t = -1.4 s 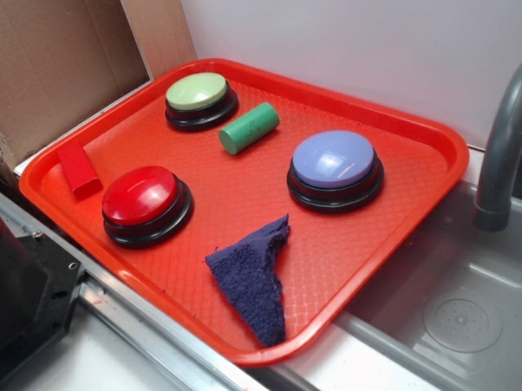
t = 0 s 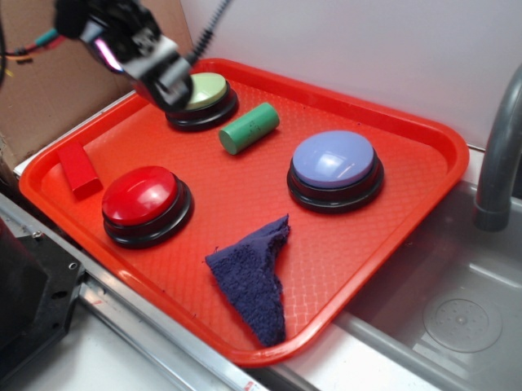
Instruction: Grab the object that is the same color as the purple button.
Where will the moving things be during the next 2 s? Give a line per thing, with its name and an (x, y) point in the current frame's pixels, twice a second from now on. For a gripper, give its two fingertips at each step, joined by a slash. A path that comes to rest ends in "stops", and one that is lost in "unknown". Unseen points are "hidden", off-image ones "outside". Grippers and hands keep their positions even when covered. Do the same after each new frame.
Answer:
robot's right gripper: (137, 72)/(179, 98) (222, 117)/(242, 164) (266, 179)/(273, 230) (258, 234)/(277, 291) (263, 242)/(285, 290)

